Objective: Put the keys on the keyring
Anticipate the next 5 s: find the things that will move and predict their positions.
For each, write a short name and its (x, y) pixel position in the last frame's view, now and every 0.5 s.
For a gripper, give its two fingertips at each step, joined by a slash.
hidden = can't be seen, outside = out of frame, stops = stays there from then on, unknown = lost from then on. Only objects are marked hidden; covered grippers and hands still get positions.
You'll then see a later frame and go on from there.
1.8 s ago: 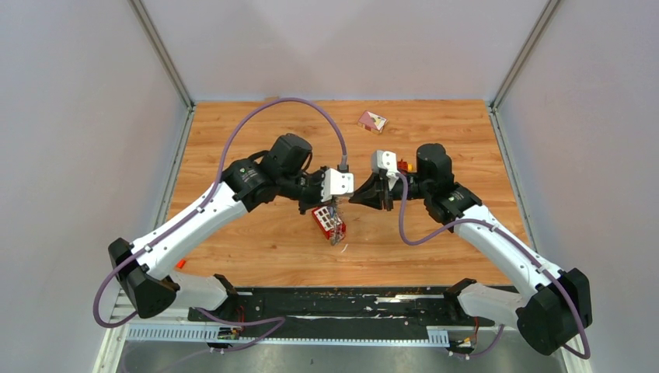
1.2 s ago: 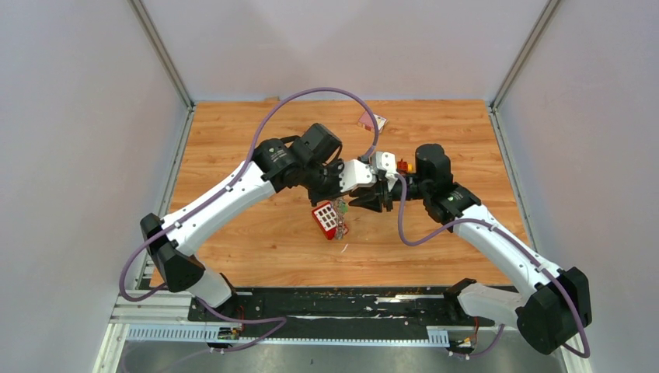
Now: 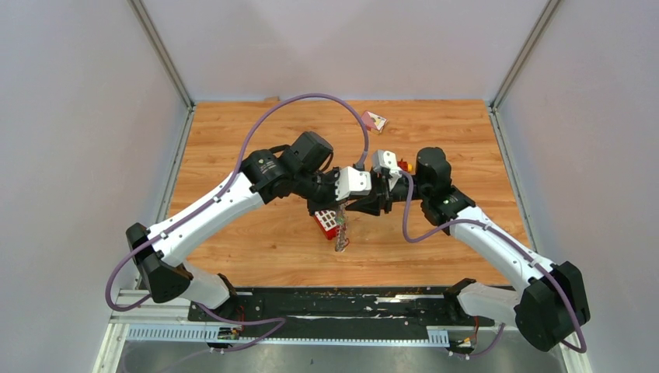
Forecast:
large metal keyring with keys: (341, 224) (342, 224) (344, 222) (347, 221) (351, 221) (354, 222) (352, 222) (349, 223) (351, 224) (350, 224) (346, 221)

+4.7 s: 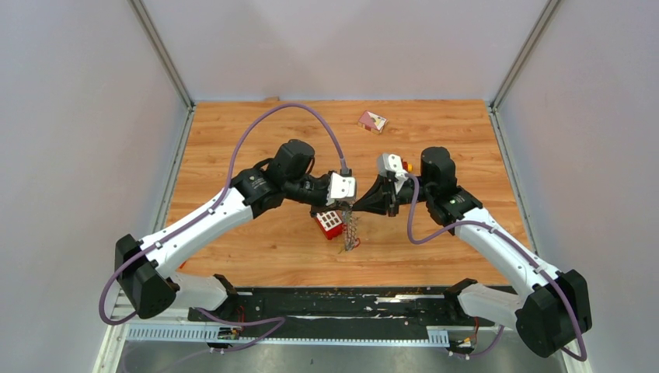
robot's right gripper: (352, 207)/(352, 206) (352, 203)/(352, 192) (351, 207)/(351, 190) (346, 206)/(345, 198) (345, 204)/(345, 202) (348, 203)/(347, 203) (351, 207)/(350, 206) stops

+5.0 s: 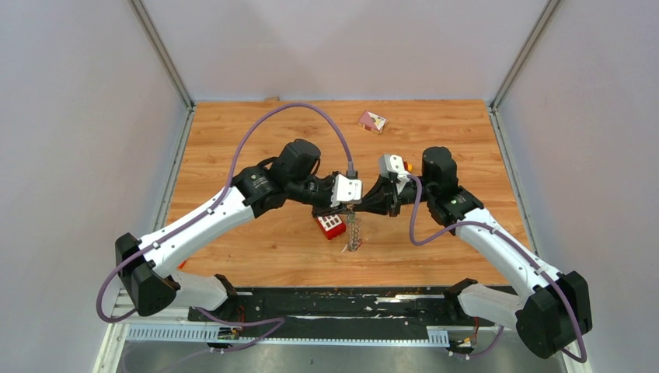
large metal keyring with keys: (353, 225) (354, 225) (354, 225) (349, 223) (343, 221) (339, 220) (340, 221) (341, 222) (342, 223) (340, 223) (348, 219)
robot's left gripper: (352, 206)/(351, 213) (352, 210)/(352, 211) (352, 212)/(352, 212) (341, 200)/(341, 200) (333, 200)/(333, 200) (335, 205)/(335, 205) (337, 205)/(337, 205) (337, 207)/(337, 207) (338, 207)/(338, 207) (338, 207)/(338, 207) (330, 198)/(331, 205)
robot's right gripper: (352, 208)/(352, 207) (352, 208)/(352, 207) (352, 208)/(352, 207) (353, 208)/(352, 197) (352, 203)/(353, 191) (348, 198)/(347, 188) (343, 204)/(342, 196) (342, 203)/(341, 198) (341, 202)/(341, 200) (342, 202)/(341, 201) (350, 200)/(349, 199)

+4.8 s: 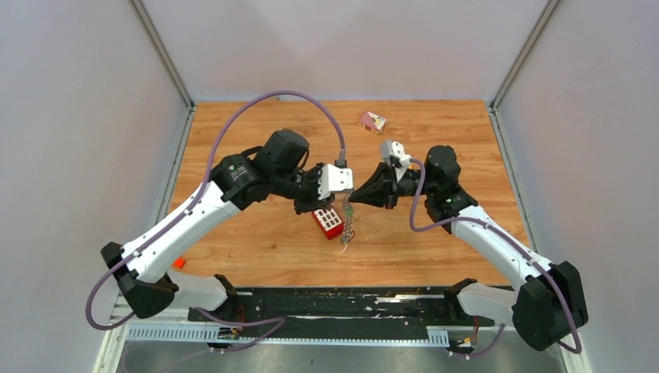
large metal keyring with keys: (348, 217) (349, 223) (352, 221) (353, 223) (353, 223) (352, 222) (339, 217) (337, 218) (335, 222) (338, 223) (341, 224)
robot's left gripper: (331, 200)/(331, 207) (342, 203)/(341, 210) (349, 205)/(348, 213) (351, 207)/(351, 211) (353, 209)/(353, 210) (349, 208)/(349, 208) (336, 204)/(336, 204) (332, 200)/(332, 200) (330, 206)/(330, 206) (335, 211)/(335, 211) (338, 211)/(338, 211)

